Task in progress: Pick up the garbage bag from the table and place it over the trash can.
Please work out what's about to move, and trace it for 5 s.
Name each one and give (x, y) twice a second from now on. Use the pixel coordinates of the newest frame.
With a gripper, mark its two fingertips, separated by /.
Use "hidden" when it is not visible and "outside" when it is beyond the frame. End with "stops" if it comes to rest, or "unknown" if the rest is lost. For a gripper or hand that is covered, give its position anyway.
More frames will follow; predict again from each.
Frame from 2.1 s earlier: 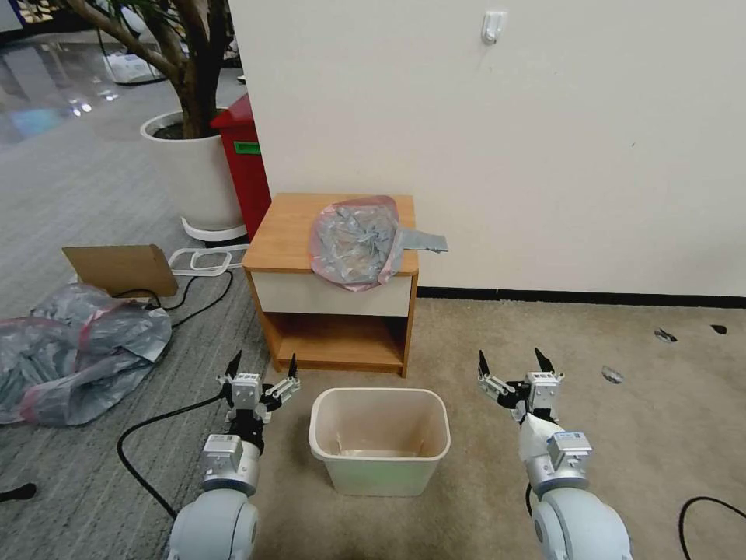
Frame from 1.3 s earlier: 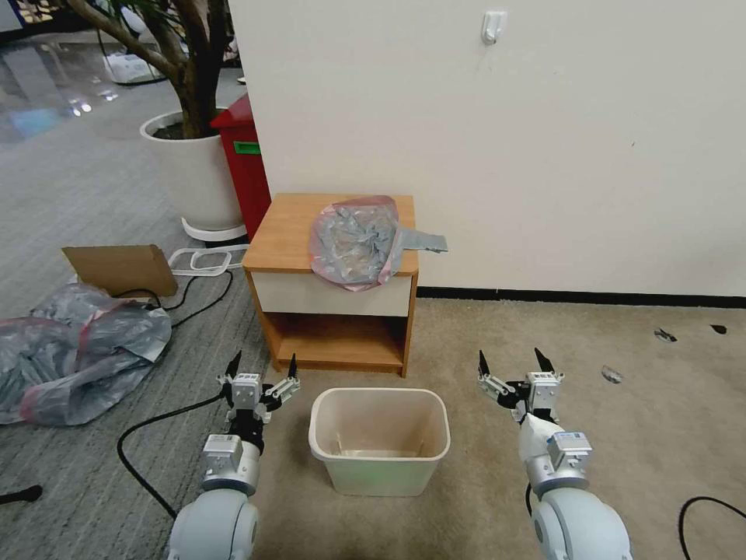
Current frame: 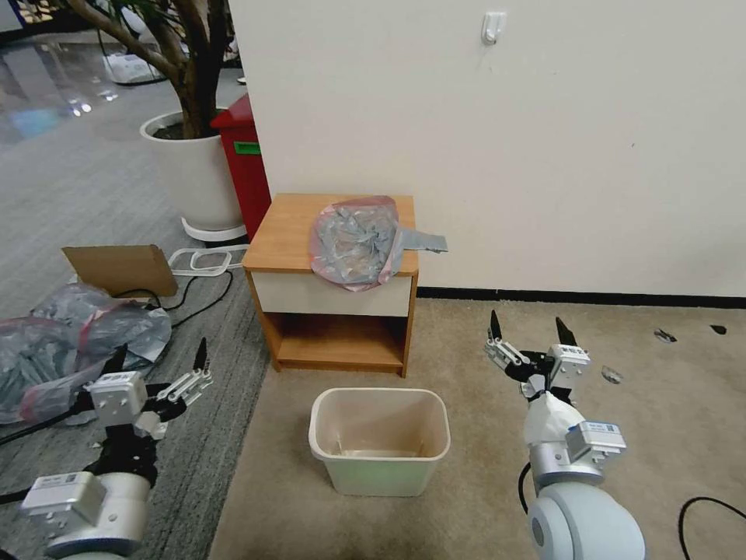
gray garbage bag with pink drawstring: (361, 243) (361, 243) (361, 243) (361, 243) (361, 244) (353, 260) (330, 335) (340, 421) (335, 446) stops
robot's left gripper: (129, 343)/(207, 336) (124, 360)/(201, 352) (120, 371)/(199, 363) (123, 370)/(201, 362) (122, 370)/(201, 362) (121, 367)/(200, 359) (119, 361)/(199, 352) (117, 352)/(198, 343) (118, 348)/(198, 340) (137, 346)/(214, 340) (211, 366)/(274, 373)
robot's right gripper: (557, 320)/(494, 313) (493, 305)/(464, 280) (444, 268)/(442, 234) (436, 253)/(435, 227) (435, 240)/(435, 232) (429, 252)/(429, 252) (411, 310)/(411, 310) (430, 389)/(430, 388) (428, 417)/(424, 407) (470, 439)/(452, 401) (535, 369)/(486, 350)

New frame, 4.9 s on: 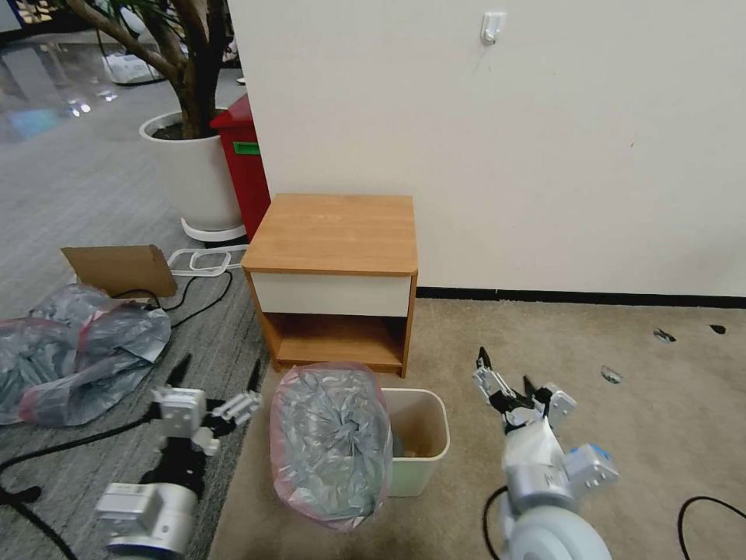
gray garbage bag with pink drawstring: (332, 444) (332, 444) (333, 444) (338, 445) (341, 443) (345, 442) (349, 439) (349, 432) (340, 415) (331, 399) (329, 393)
cream plastic trash can: (379, 441) (379, 441) (379, 441) (379, 441) (379, 441) (379, 441) (379, 441) (377, 434) (370, 411) (363, 388) (360, 383)
robot's left gripper: (192, 355)/(260, 360) (255, 383)/(310, 394) (283, 402)/(314, 408) (298, 406)/(324, 412) (305, 408)/(328, 412) (311, 409)/(330, 412) (313, 413)/(329, 415) (317, 402)/(320, 402) (293, 358)/(296, 358) (295, 347)/(298, 347) (292, 345)/(294, 345)
robot's right gripper: (524, 378)/(483, 350) (543, 370)/(489, 357) (545, 376)/(490, 361) (544, 379)/(489, 363) (538, 390)/(483, 374) (537, 395)/(482, 379) (537, 396)/(483, 380) (536, 384)/(479, 371) (450, 362)/(392, 376) (409, 334)/(361, 349) (394, 333)/(378, 338)

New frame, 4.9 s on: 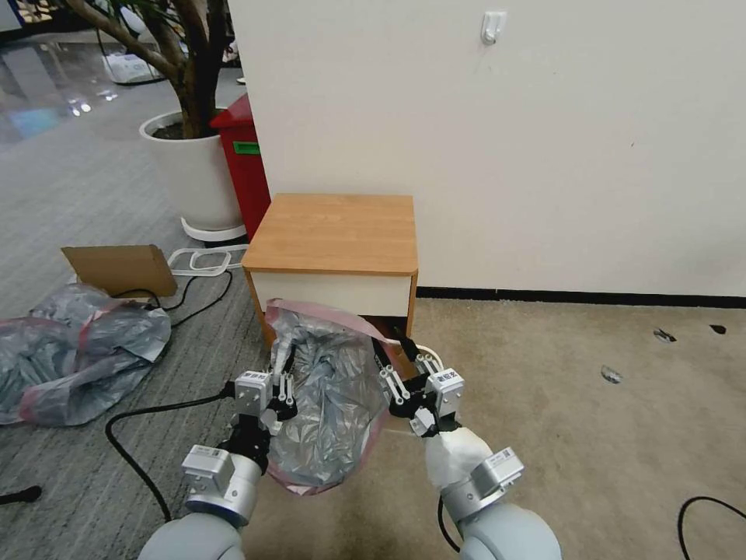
gray garbage bag with pink drawstring: (328, 394) (333, 387) (353, 374) (357, 377) (340, 371) (324, 352) (324, 349) (331, 349) (335, 348) (333, 347) (340, 336)
cream plastic trash can: (360, 383) (360, 383) (364, 379) (363, 373) (347, 361) (331, 343) (330, 340) (337, 341) (342, 338) stops
robot's left gripper: (292, 344)/(295, 345) (292, 345)/(295, 345) (297, 344)/(300, 344) (295, 349)/(298, 349) (285, 349)/(287, 348) (265, 338)/(267, 338) (266, 336)/(268, 336) (270, 333)/(272, 333) stops
robot's right gripper: (398, 333)/(374, 340) (398, 313)/(398, 313) (423, 280)/(423, 280) (437, 297)/(437, 297) (437, 304)/(411, 305) (412, 366)/(366, 375) (400, 348)/(357, 358) (396, 353)/(355, 360) (392, 354)/(357, 357) (379, 348)/(372, 349) (394, 329)/(394, 329)

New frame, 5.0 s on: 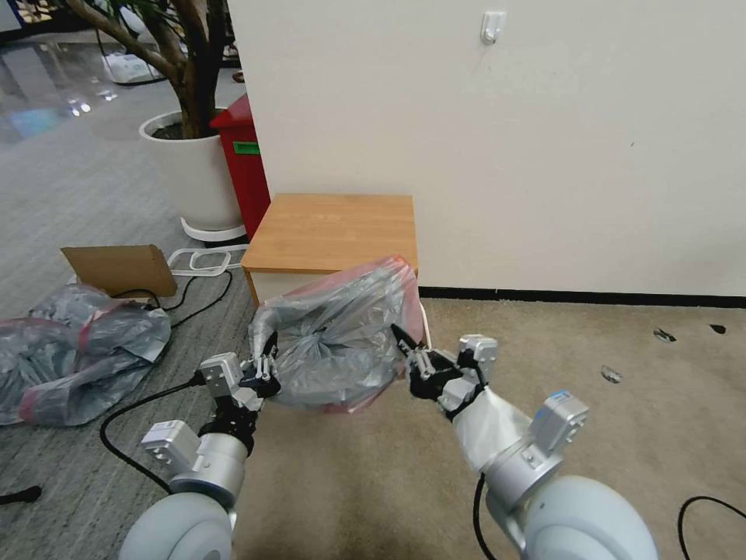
gray garbage bag with pink drawstring: (340, 336) (345, 326) (349, 322) (354, 327) (357, 332) (350, 340) (343, 344) (355, 350) (362, 353) stops
cream plastic trash can: (342, 337) (339, 331) (341, 329) (347, 331) (352, 333) (346, 338) (339, 342) (351, 349) (358, 353) stops
robot's left gripper: (273, 333)/(276, 332) (267, 331)/(269, 330) (270, 333)/(273, 332) (280, 333)/(282, 332) (289, 334)/(291, 333) (287, 335)/(289, 334) (274, 341)/(276, 340) (286, 332)/(288, 331) stops
robot's right gripper: (394, 329)/(394, 329) (424, 317)/(424, 317) (434, 310)/(434, 310) (440, 319)/(440, 319) (439, 331)/(439, 331) (440, 333)/(433, 332) (460, 314)/(427, 310) (445, 282)/(422, 289) (437, 297)/(424, 297) (426, 299)/(420, 297) (422, 298)/(422, 298)

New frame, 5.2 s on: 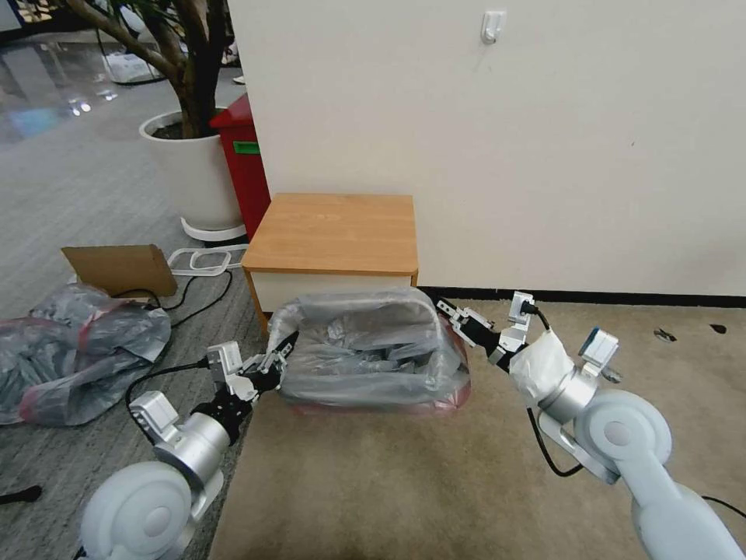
gray garbage bag with pink drawstring: (367, 350) (363, 353) (357, 358) (339, 374) (331, 369) (340, 365) (345, 363) (348, 361) (351, 361) (357, 362) (363, 364)
cream plastic trash can: (362, 351) (360, 353) (355, 358) (338, 375) (331, 371) (339, 368) (343, 367) (347, 364) (350, 364) (355, 365) (360, 367)
robot's left gripper: (295, 332)/(297, 331) (298, 332)/(300, 331) (285, 340)/(287, 339) (275, 356)/(277, 355) (268, 338)/(270, 338) (280, 328)/(283, 329) (284, 328)/(287, 328) (287, 319)/(290, 319) (291, 315)/(294, 315) (297, 315)/(300, 316) (301, 317)/(304, 318)
robot's right gripper: (425, 294)/(425, 294) (431, 310)/(431, 310) (449, 284)/(443, 282) (359, 287)/(325, 310) (313, 340)/(309, 346) (314, 348)/(313, 348) (329, 349)/(328, 349) (331, 344)/(330, 344) stops

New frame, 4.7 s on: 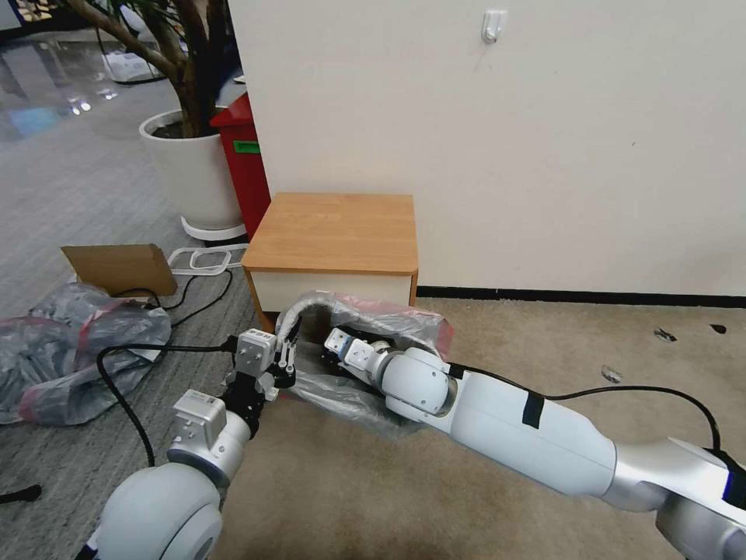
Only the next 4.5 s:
gray garbage bag with pink drawstring: (359, 363) (365, 365) (355, 365) (348, 362) (347, 363) (354, 381) (368, 407) (382, 434) (390, 449) (390, 449)
cream plastic trash can: (357, 365) (362, 367) (352, 367) (346, 366) (346, 368) (354, 388) (366, 415) (379, 442) (387, 458) (387, 458)
robot's left gripper: (298, 315)/(301, 316) (303, 318)/(306, 319) (296, 322)/(299, 323) (286, 329)/(288, 329) (287, 348)/(289, 348) (298, 386)/(300, 385) (325, 431)/(327, 430) (319, 442)/(343, 437) (268, 411)/(319, 408) (198, 393)/(264, 402)
robot's right gripper: (334, 341)/(334, 342) (332, 341)/(332, 341) (324, 346)/(324, 346) (325, 351)/(325, 351) (340, 360)/(340, 360) (404, 302)/(402, 303) (508, 324)/(475, 330) (543, 341)/(485, 345) (544, 358)/(487, 359) (576, 395)/(515, 389)

